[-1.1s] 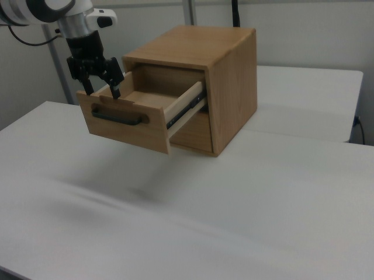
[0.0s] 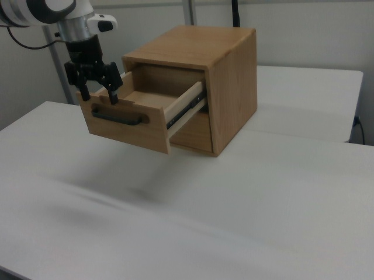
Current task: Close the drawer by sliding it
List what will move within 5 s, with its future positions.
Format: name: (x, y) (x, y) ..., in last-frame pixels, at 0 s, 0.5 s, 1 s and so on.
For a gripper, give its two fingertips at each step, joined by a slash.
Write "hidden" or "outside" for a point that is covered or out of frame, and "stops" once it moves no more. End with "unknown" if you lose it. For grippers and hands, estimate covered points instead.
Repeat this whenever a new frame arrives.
wooden drawer with black handle: (145, 108) (145, 108) (145, 108) (152, 103) (161, 96) (168, 90) (173, 85) (179, 80) (181, 78) stops
gripper: (114, 103)/(88, 100) (112, 114)/(87, 113) (106, 132)/(103, 131) (114, 133)/(114, 133) (130, 117)/(130, 117) (147, 103)/(147, 103) (162, 94)/(162, 94) (166, 93)/(166, 93) (144, 97)/(134, 91) (96, 99)/(79, 92) (106, 105)/(83, 101)

